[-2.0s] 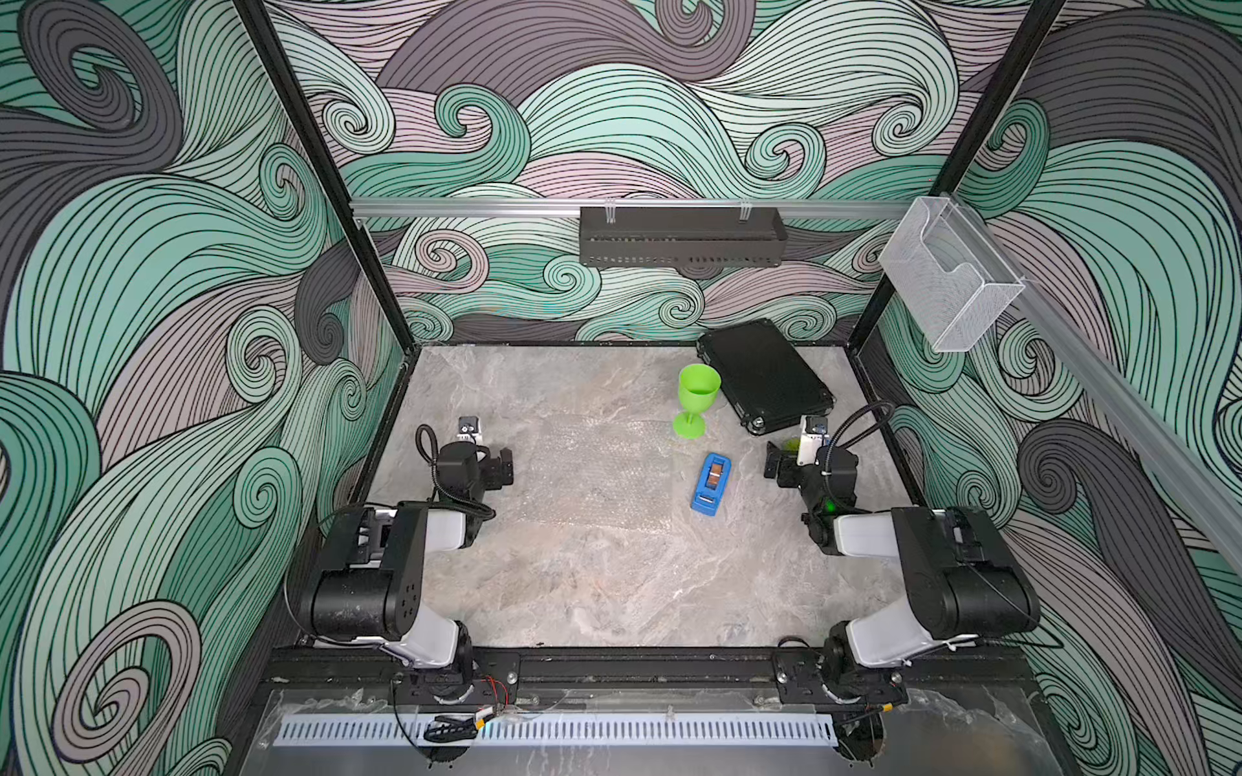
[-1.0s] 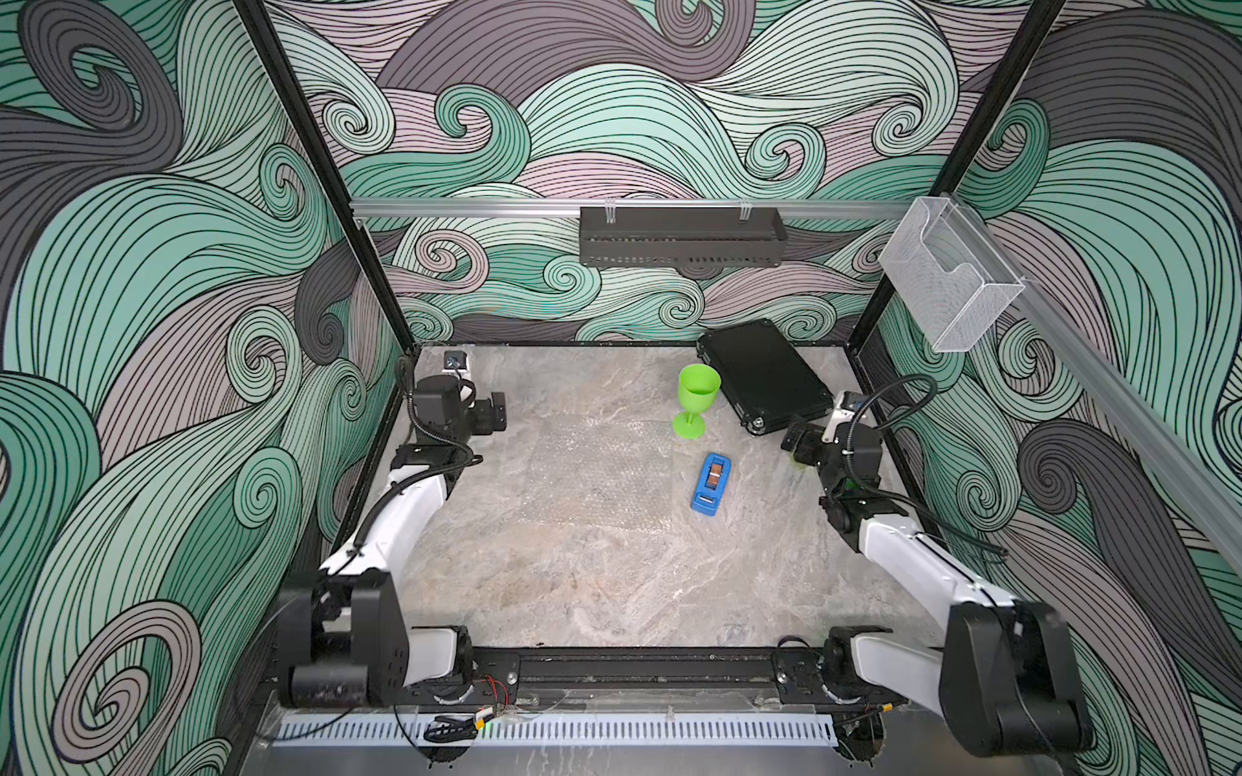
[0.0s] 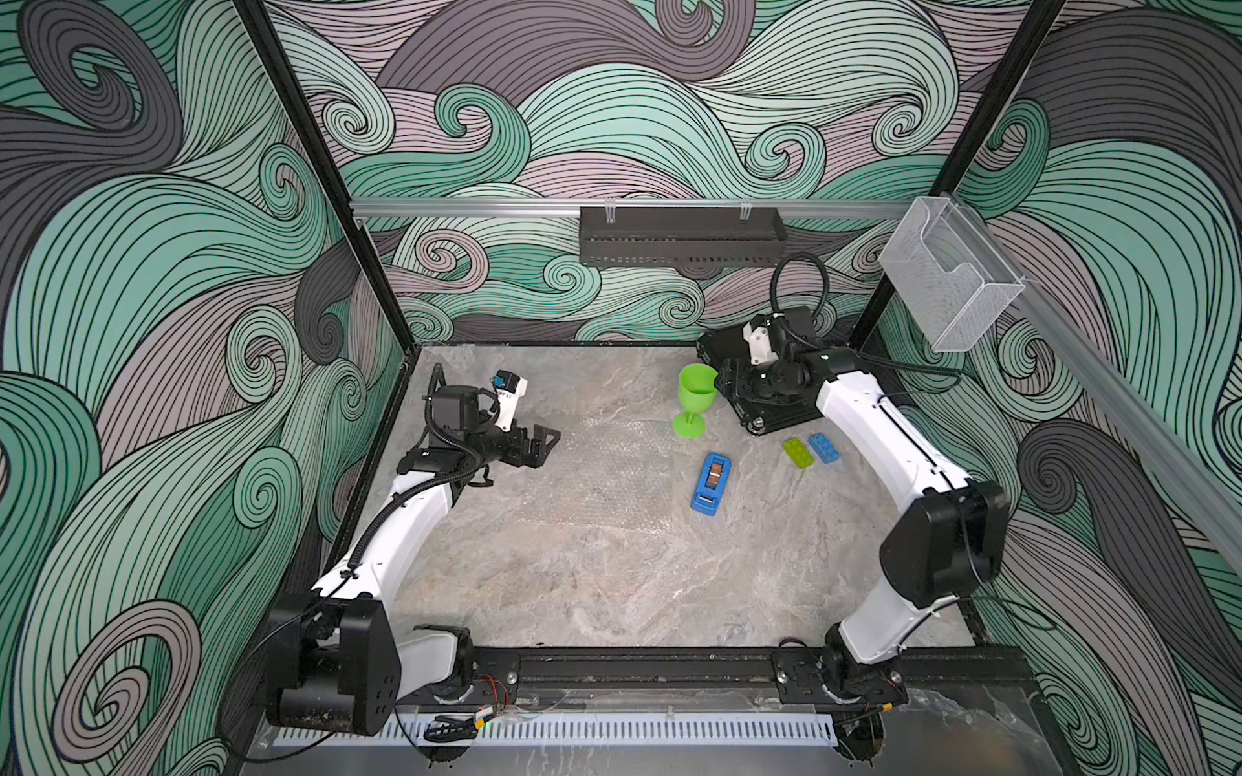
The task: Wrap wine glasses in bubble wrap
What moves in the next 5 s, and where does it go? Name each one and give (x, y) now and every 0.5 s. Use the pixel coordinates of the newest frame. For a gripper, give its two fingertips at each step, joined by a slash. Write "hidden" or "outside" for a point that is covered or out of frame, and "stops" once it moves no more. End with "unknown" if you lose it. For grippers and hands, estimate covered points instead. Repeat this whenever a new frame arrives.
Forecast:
green plastic wine glass: (695, 398) (695, 401) (695, 404) (681, 411) (647, 454) (640, 464) (637, 465) (619, 463) (619, 475) stops
robot's left gripper: (518, 422)/(557, 434) (527, 425)/(563, 439) (533, 426)/(567, 441) (573, 421)/(596, 442) (606, 467)/(619, 486) (617, 487)/(618, 489) (619, 493)/(621, 495) (609, 483)/(612, 483) (619, 503)/(621, 502) stops
robot's right gripper: (716, 383)/(747, 387) (711, 388)/(724, 390) (729, 388)/(729, 388) (712, 401)/(712, 401) (678, 444)/(678, 444) (672, 442)/(673, 442) (668, 442)/(674, 444) (689, 445)/(708, 451) (679, 459)/(698, 467) (665, 459)/(684, 467) (659, 461)/(678, 469)

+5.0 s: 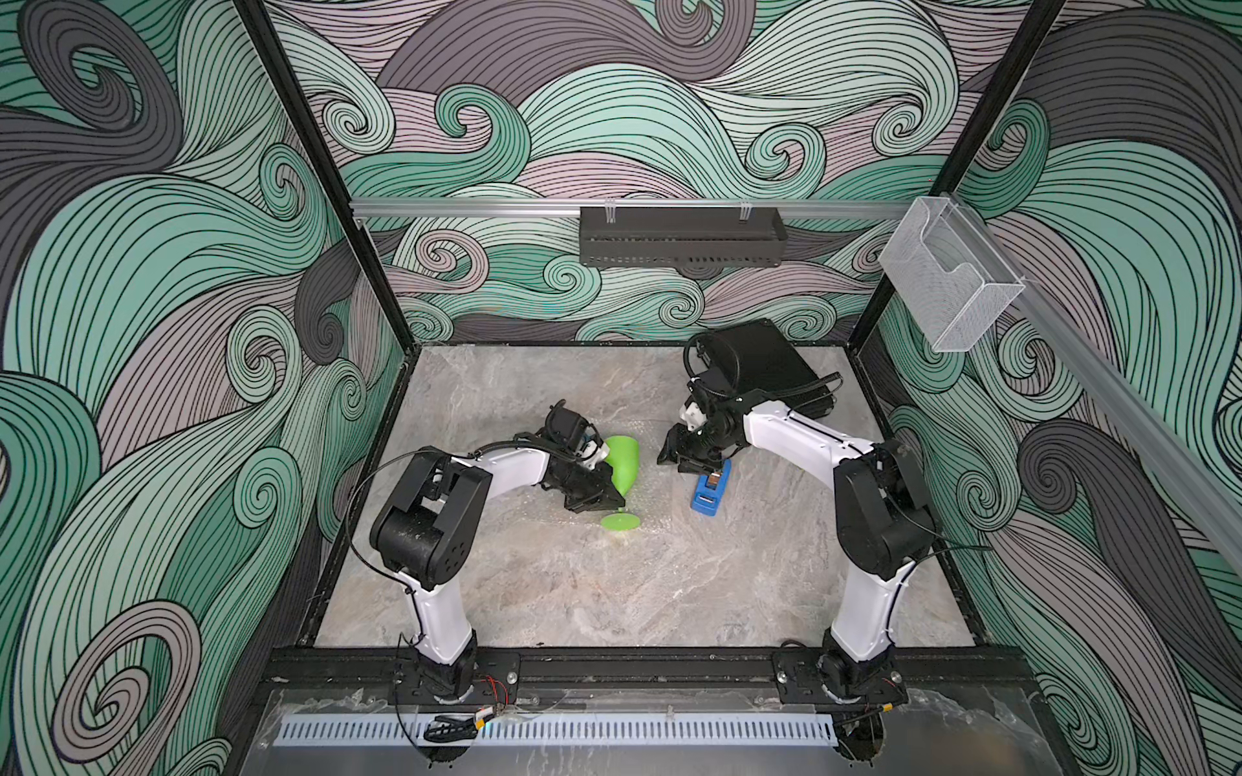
green plastic wine glass: (621, 477) (623, 474) (623, 473) (621, 473) (621, 473) (615, 468) (615, 468) (609, 466) (599, 468) stops
robot's left gripper: (620, 505)/(623, 504) (621, 500)/(623, 499) (620, 500)/(623, 499) (608, 502)/(628, 495) (599, 469)/(622, 460) (599, 477)/(619, 469) (598, 477)/(618, 469) (593, 471)/(617, 462) (587, 456)/(614, 443) stops
robot's right gripper: (658, 462)/(678, 469) (658, 468)/(677, 475) (657, 473)/(677, 480) (657, 476)/(678, 484) (650, 472)/(670, 479) (637, 472)/(648, 478) (639, 469)/(646, 473) (644, 470)/(644, 470) (623, 458)/(626, 459) (603, 460)/(609, 461) (597, 461)/(604, 463)

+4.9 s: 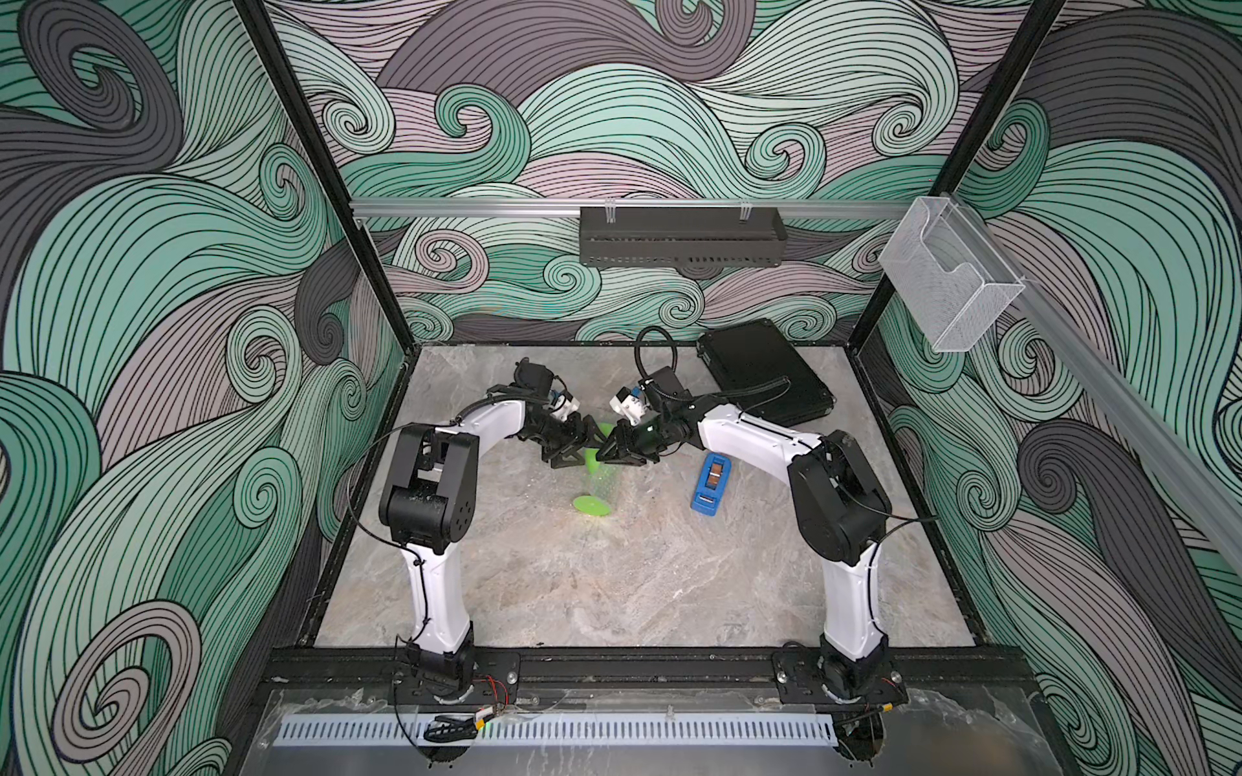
robot's left gripper: (586, 460)/(609, 445) (582, 457)/(606, 438) (583, 452)/(606, 434) (586, 453)/(596, 445) (586, 451)/(596, 444) (586, 451)/(596, 445) (575, 454)/(596, 442) (576, 462)/(597, 450) (580, 460)/(596, 450) (582, 460)/(598, 451) (554, 448)/(580, 437)
robot's right gripper: (597, 458)/(603, 460) (599, 463)/(601, 464) (594, 459)/(596, 459) (593, 464)/(600, 466) (616, 445)/(635, 452) (607, 435)/(636, 445) stops

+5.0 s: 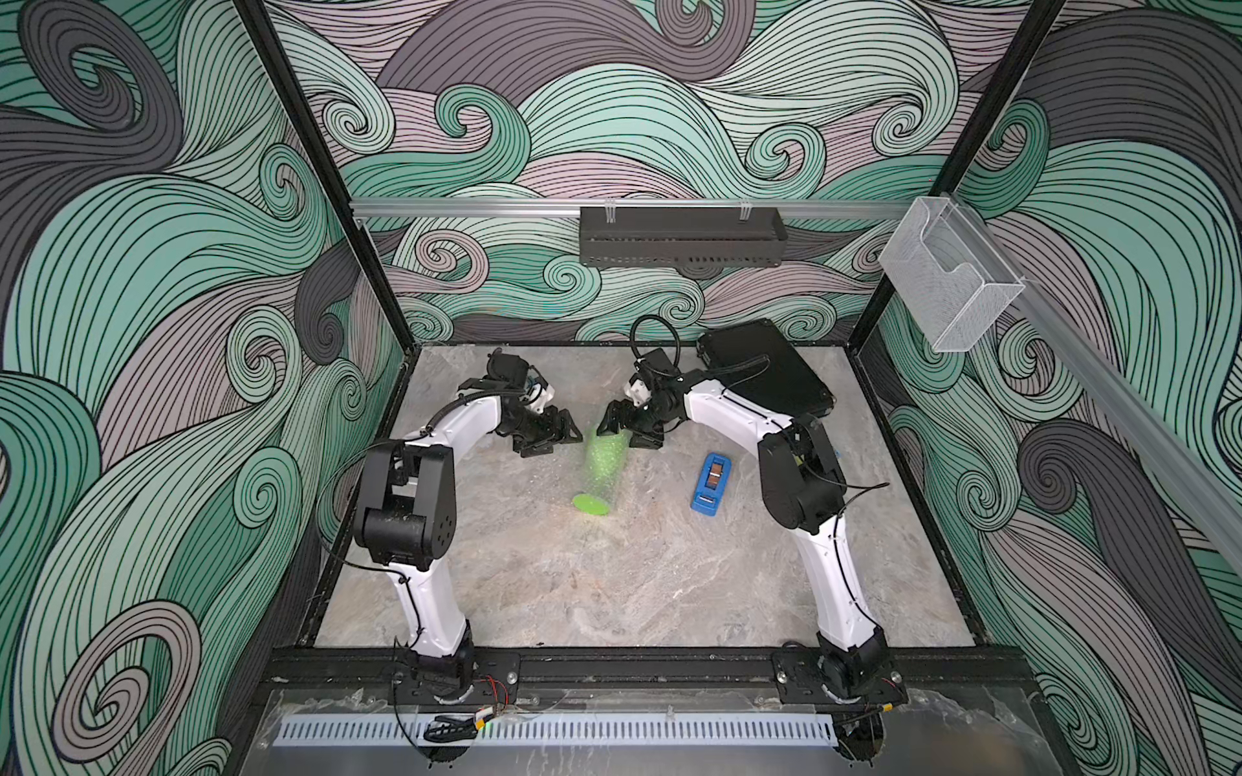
clear bubble wrap sheet: (582, 464) (582, 464) (584, 464) (588, 462) (596, 461) (604, 460) stops
robot's left gripper: (554, 448)/(580, 437) (543, 449)/(563, 443) (553, 455)/(562, 451) (561, 440)/(562, 440) (576, 436)/(578, 436) (600, 440)/(601, 439) (608, 446)/(610, 443) (614, 446)/(620, 443) stops

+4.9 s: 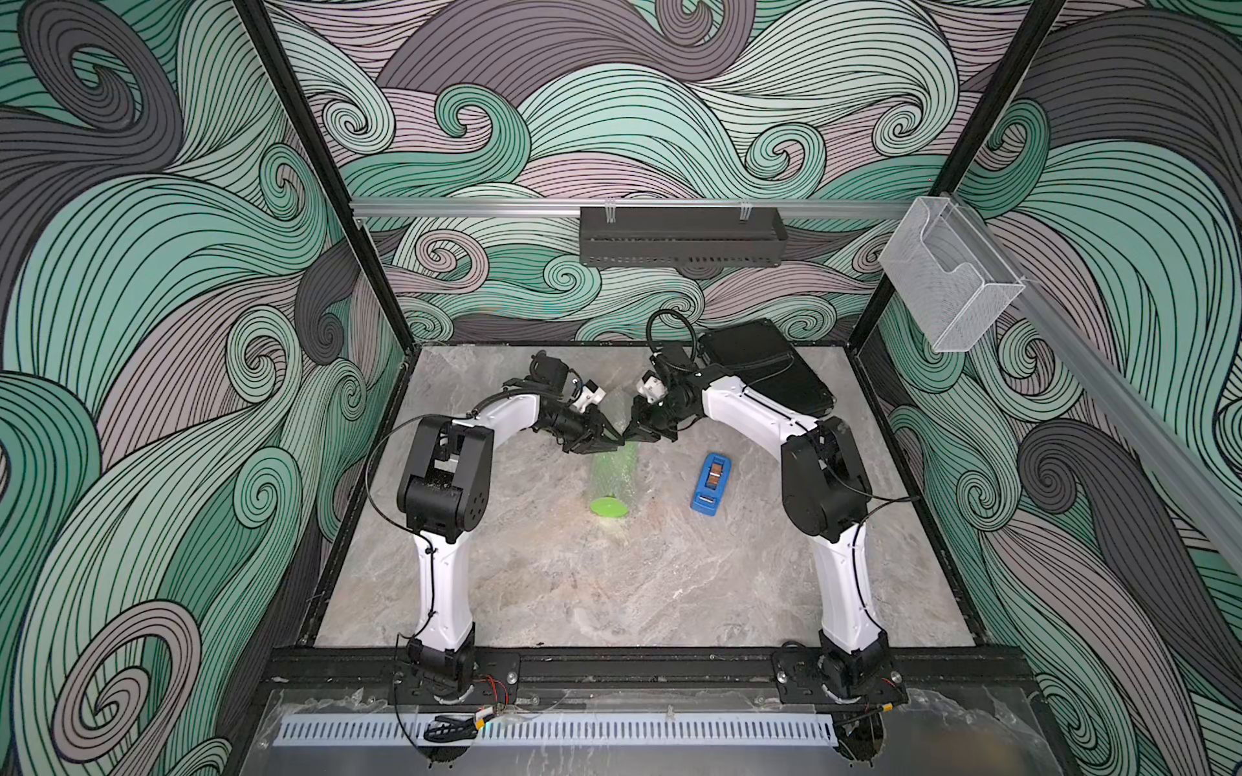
robot's left gripper: (614, 446)/(621, 442) (600, 445)/(619, 434) (587, 450)/(615, 438) (589, 449)/(616, 438) stops
robot's right gripper: (625, 437)/(625, 437) (625, 438)/(625, 439) (624, 438)/(625, 439) (622, 437)/(629, 440) (621, 463)/(636, 472) (601, 479)/(611, 485) (607, 486)/(611, 488) (616, 486)/(617, 486) (622, 492)/(623, 493) (616, 497)/(621, 500) (683, 470)/(694, 478)

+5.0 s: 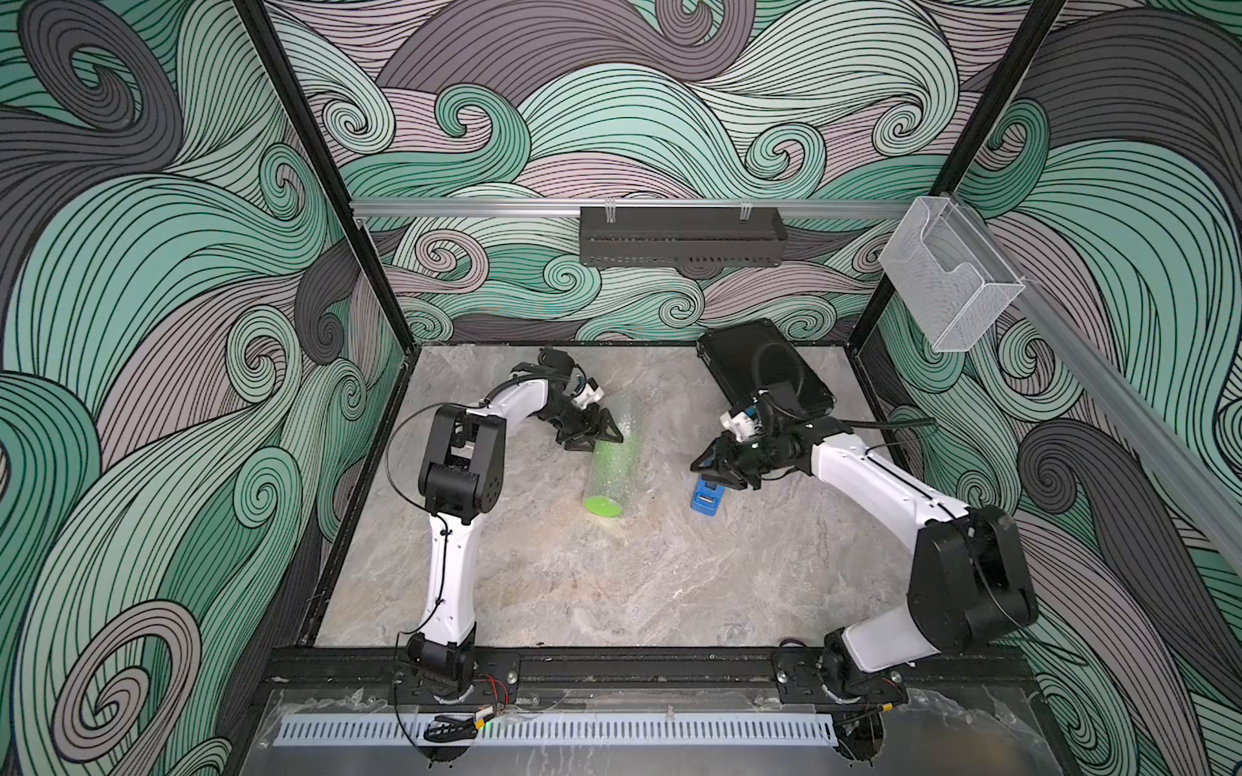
robot's right gripper: (690, 469)/(701, 477) (713, 490)/(721, 497) (708, 485)/(714, 491) (708, 479)/(713, 486) (701, 478)/(706, 484) (699, 478)/(703, 483) (701, 483)/(705, 490) (698, 480)/(701, 486) (699, 482)/(699, 483) (702, 481)/(702, 481) (704, 470)/(704, 470)

